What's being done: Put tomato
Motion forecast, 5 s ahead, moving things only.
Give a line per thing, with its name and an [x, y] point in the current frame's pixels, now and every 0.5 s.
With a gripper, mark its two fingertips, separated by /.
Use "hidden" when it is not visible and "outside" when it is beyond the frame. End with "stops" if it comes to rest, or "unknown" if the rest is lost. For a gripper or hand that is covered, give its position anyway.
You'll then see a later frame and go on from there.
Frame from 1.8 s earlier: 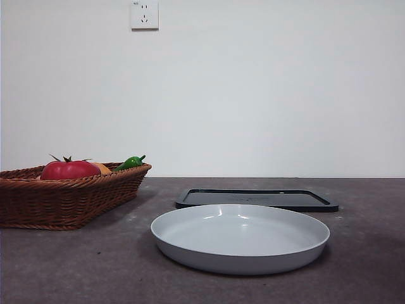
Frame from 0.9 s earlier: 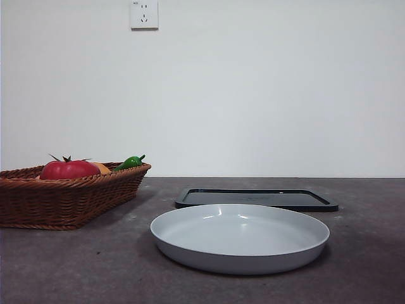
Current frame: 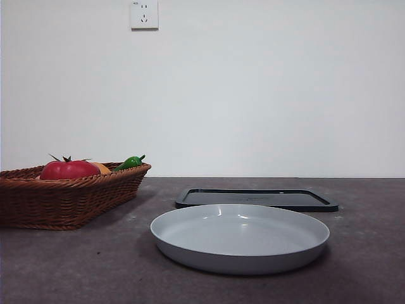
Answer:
red tomato: [70, 186] [70, 186] [70, 186] [70, 186] [70, 186] [70, 186] [70, 186] [70, 186] [67, 186] [86, 116] [162, 153]
left gripper: outside outside outside outside [13, 70]/[61, 42] [34, 115]/[78, 98] [54, 158]/[94, 151] [55, 168]/[96, 164] [52, 182]/[95, 179] [69, 115]/[108, 111] [144, 147]/[186, 147]

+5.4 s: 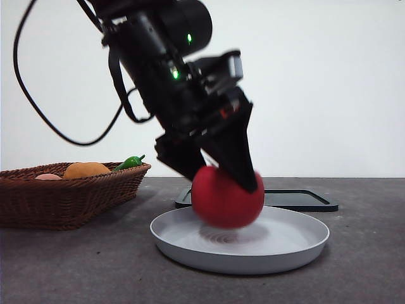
red tomato: [227, 197] [228, 209] [223, 209] [225, 209] [225, 209] [221, 208] [221, 208] [222, 208] [221, 208] [223, 151] [236, 114]
left gripper: [209, 186]/[254, 190] [209, 197]/[257, 204] [195, 146]/[241, 133] [93, 39]/[135, 6] [19, 27]/[62, 0] [20, 20]/[63, 0] stops
right gripper: outside outside outside outside [335, 0]/[368, 27] [294, 8]/[329, 48] [235, 83]/[275, 113] [199, 154]/[247, 165] [190, 202]/[245, 198] [195, 155]/[245, 150] [213, 116]/[254, 113]

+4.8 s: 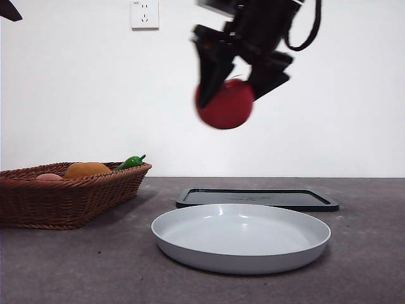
red tomato: [225, 104] [254, 131] [248, 168] [248, 177] [248, 181] stops
right gripper: [201, 106]/[244, 103] [234, 132]/[271, 131] [230, 169]/[264, 167] [229, 179]/[264, 176] [228, 184]/[266, 180] [227, 183]/[267, 183] [235, 130]/[277, 134] [256, 43]/[301, 58] [306, 0]/[343, 15] [354, 0]/[390, 21] [367, 0]/[402, 28]

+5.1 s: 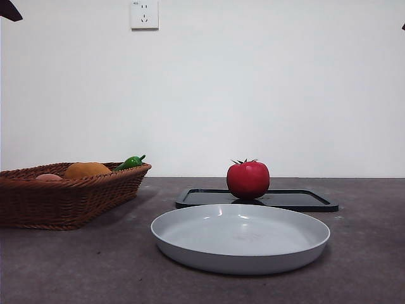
left gripper: [20, 20]/[63, 0] [27, 2]/[68, 0] outside outside outside outside outside outside outside outside outside
right gripper: [368, 0]/[403, 29] [359, 0]/[393, 13] [352, 0]/[386, 3] stops

